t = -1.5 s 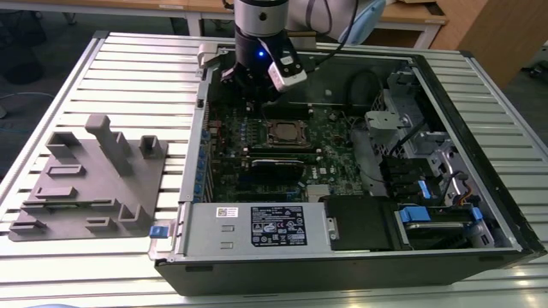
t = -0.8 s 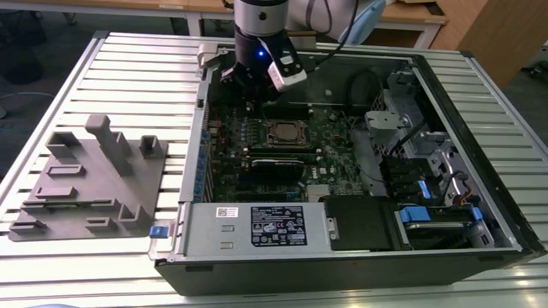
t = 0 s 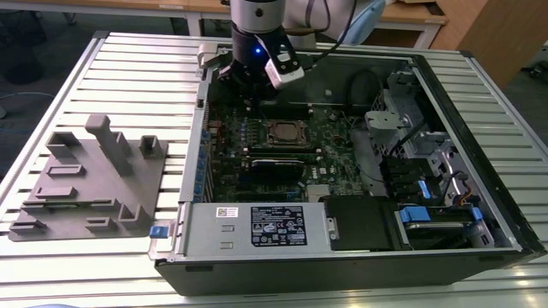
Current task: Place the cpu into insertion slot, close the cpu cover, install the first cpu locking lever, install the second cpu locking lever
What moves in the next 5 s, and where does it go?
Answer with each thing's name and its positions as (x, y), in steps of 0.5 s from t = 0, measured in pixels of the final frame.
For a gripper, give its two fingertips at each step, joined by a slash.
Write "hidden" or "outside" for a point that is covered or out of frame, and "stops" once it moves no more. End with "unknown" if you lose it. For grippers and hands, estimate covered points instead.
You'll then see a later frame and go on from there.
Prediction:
gripper: (256, 116)/(256, 116) (253, 116)/(253, 116) (251, 114)/(251, 114) (251, 113)/(251, 113) (251, 112)/(251, 112) (251, 110)/(250, 110) (250, 109)/(250, 109) stops

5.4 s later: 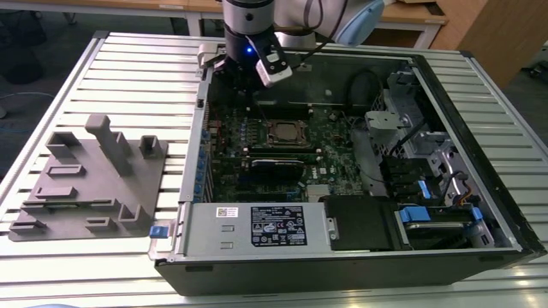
metal cpu locking lever: (260, 110) (262, 110) (263, 110) (265, 110) (269, 110) (275, 111) (281, 113) stops
gripper: (250, 105)/(250, 105) (251, 105)/(251, 105) (253, 104)/(252, 104) (257, 104)/(256, 104) (265, 104)/(264, 104) (265, 104)/(265, 104) (270, 104)/(270, 104) stops

